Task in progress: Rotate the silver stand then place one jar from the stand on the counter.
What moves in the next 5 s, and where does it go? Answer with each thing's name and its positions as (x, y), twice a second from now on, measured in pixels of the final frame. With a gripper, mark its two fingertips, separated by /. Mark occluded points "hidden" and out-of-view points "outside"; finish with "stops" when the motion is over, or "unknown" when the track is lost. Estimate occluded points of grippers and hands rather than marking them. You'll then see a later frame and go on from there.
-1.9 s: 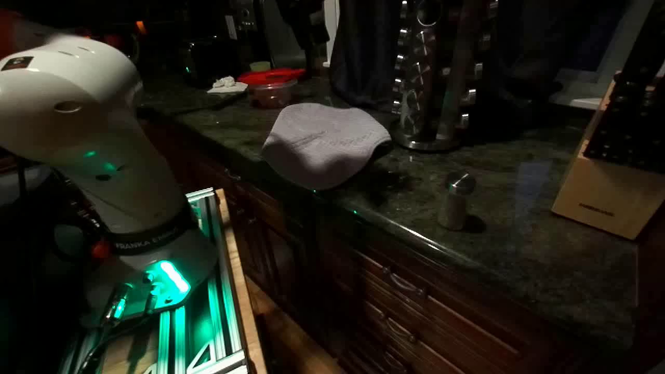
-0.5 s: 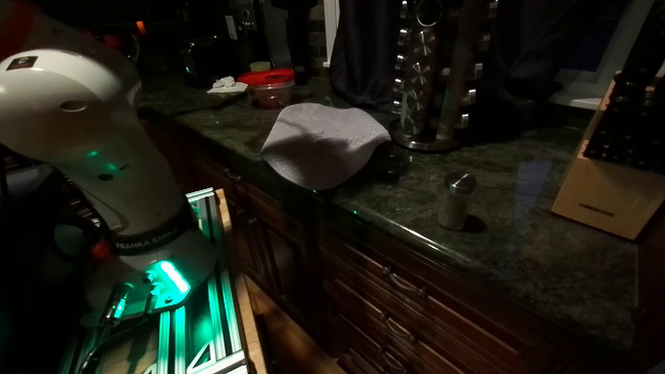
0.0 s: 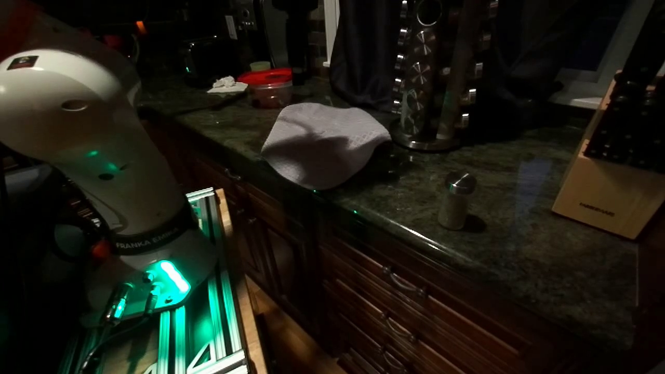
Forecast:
gripper: (300, 85)/(301, 68) (313, 83)/(315, 58) (336, 71)/(339, 38) (360, 64)/(368, 26) (381, 59)/(395, 18) (388, 62)/(405, 21) (395, 56)/(421, 17) (396, 56)/(428, 24) (398, 57)/(435, 33) (404, 56)/(439, 40) (418, 55)/(440, 46)

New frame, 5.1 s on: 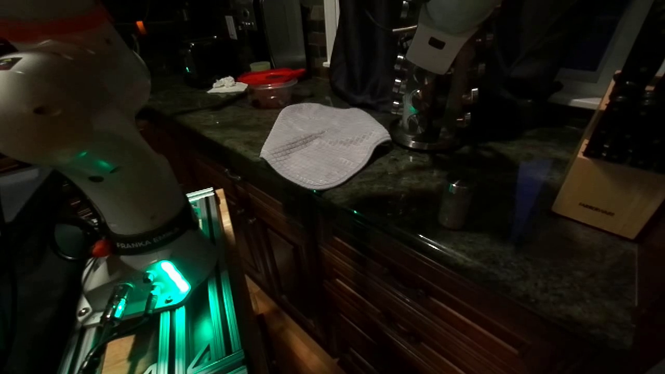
gripper: (418, 55)/(440, 46) (419, 55)/(441, 47) (424, 56)/(446, 47) (428, 57)/(449, 46) (435, 59)/(456, 48) (437, 59)/(458, 49) (445, 60)/(464, 49) (447, 61)/(467, 51) stops

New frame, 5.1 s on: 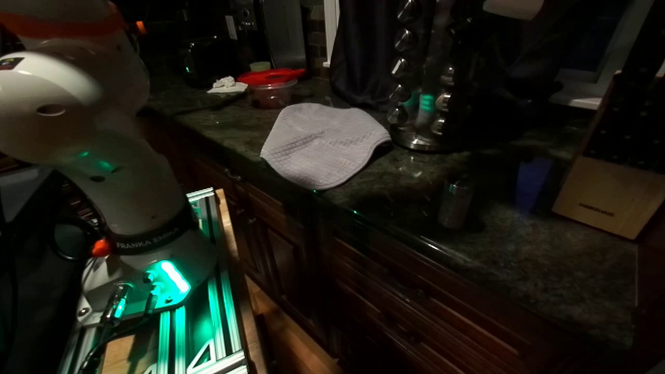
gripper: (451, 61)/(471, 51) (454, 62)/(473, 51) (460, 63)/(477, 50) (460, 63)/(478, 51) (458, 65)/(478, 51) (449, 68)/(479, 47) (449, 62)/(481, 38) (455, 56)/(473, 41) (460, 55)/(476, 42) (461, 55)/(477, 42) (463, 57)/(481, 45)

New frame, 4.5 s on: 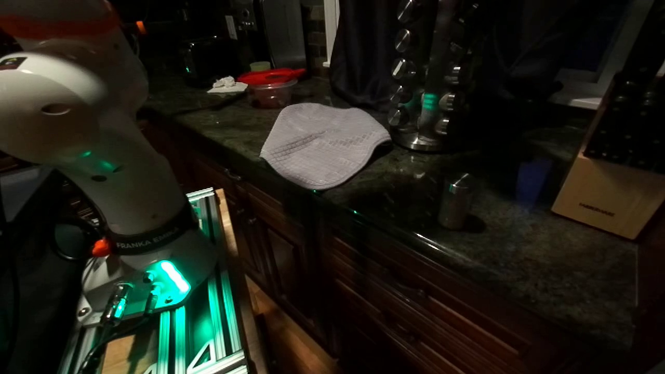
gripper: (461, 56)/(477, 43) (463, 57)/(481, 45) (466, 56)/(483, 44) (467, 57)/(485, 44) (470, 57)/(487, 45) (472, 57)/(489, 44) (473, 59)/(492, 47) (475, 58)/(493, 45) stops

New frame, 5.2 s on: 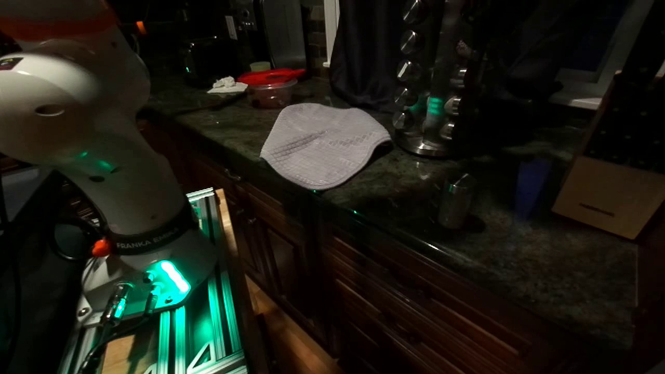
glass spice jar with silver lid: (477, 22) (479, 22) (481, 22) (491, 21) (506, 19) (539, 25) (539, 53) (501, 88) (473, 121) (458, 133) (446, 146)
gripper: (477, 60)/(498, 48) (478, 59)/(498, 46) (479, 58)/(500, 45) (484, 60)/(507, 47) (514, 34)/(540, 17) (553, 32)/(576, 10) (535, 58)/(549, 41) (496, 93)/(506, 79) (467, 123)/(477, 109) (458, 127)/(467, 113) (448, 146)/(458, 131)

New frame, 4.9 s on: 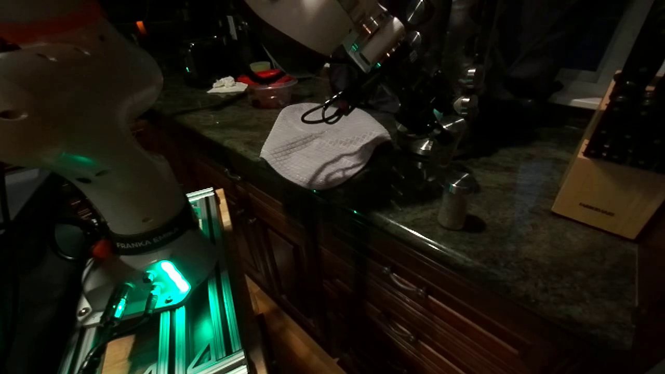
glass spice jar with silver lid: (448, 143) (443, 153) (437, 163) stops
gripper: (449, 141)/(459, 126) (447, 154)/(457, 140) (441, 162)/(451, 149) (439, 164)/(449, 151) (435, 165)/(451, 145) (437, 157)/(458, 136) (443, 136)/(461, 122) (440, 125)/(445, 115) (450, 112)/(445, 100) (454, 99)/(444, 87) (454, 80)/(441, 71)

